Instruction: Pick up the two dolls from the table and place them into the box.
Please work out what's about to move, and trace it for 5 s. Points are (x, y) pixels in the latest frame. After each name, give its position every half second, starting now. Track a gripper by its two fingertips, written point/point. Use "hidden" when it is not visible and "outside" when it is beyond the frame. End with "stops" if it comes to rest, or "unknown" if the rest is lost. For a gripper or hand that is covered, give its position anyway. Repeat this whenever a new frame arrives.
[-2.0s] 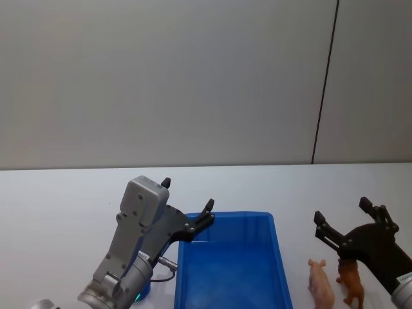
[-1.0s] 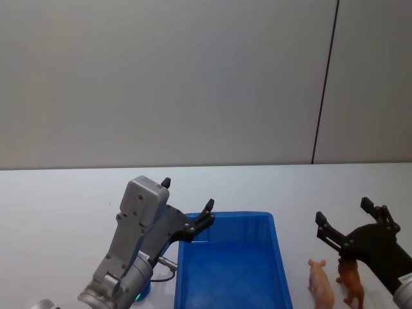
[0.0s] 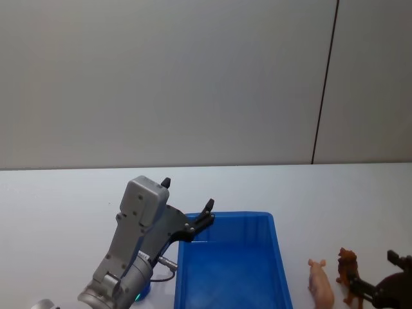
brown toy lion: (350, 277) (350, 277) (350, 277) (354, 266) (328, 249) (294, 232) (261, 214) (239, 253) (218, 291) stops
right gripper: (350, 278)/(390, 252) (342, 288)/(380, 272) (341, 293)/(365, 283) (345, 282)/(367, 280) (320, 267)/(342, 265) (288, 252)/(310, 247) (256, 236)/(278, 229) (259, 240)/(287, 223) (262, 244)/(296, 218) (287, 263)/(323, 242) (302, 285)/(337, 267)

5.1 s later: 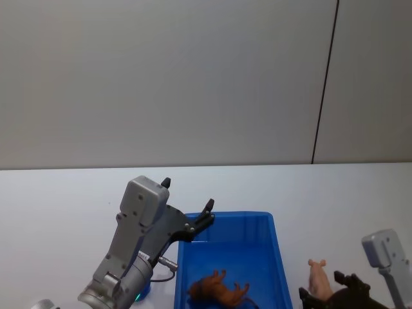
pink toy pig: (321, 285) (318, 281) (317, 262) (312, 237) (273, 240) (242, 260) stops
left gripper: (168, 179)/(212, 200) (168, 179)/(212, 200) (168, 179)/(212, 200) (168, 179)/(212, 200) (168, 179)/(212, 200) (168, 179)/(212, 200) (165, 180)/(209, 201) (157, 184)/(202, 204) (147, 193)/(191, 213) (125, 227)/(169, 246) (103, 261)/(147, 279)
right gripper: (301, 290)/(336, 273) (304, 291)/(331, 282) (307, 273)/(332, 269) (301, 248)/(326, 245) (269, 242)/(294, 232) (248, 248)/(276, 227) (260, 250)/(295, 223) (284, 249)/(320, 225) (304, 249)/(340, 227) (306, 249)/(342, 226) (308, 249)/(344, 226)

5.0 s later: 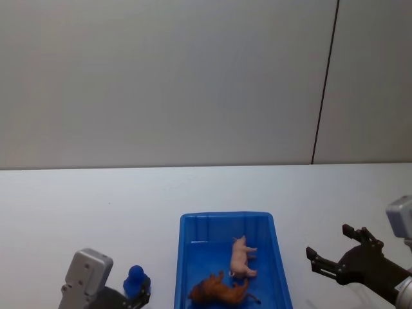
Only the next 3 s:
blue toy figure: (137, 283) (137, 283) (137, 283) (133, 279) (144, 256) (167, 223) (200, 250)
left gripper: (103, 261)/(147, 279) (110, 266)/(152, 286) (117, 266)/(155, 286) (122, 267)/(147, 279) (136, 246)/(157, 258) (159, 215)/(179, 227) (190, 194)/(219, 217)

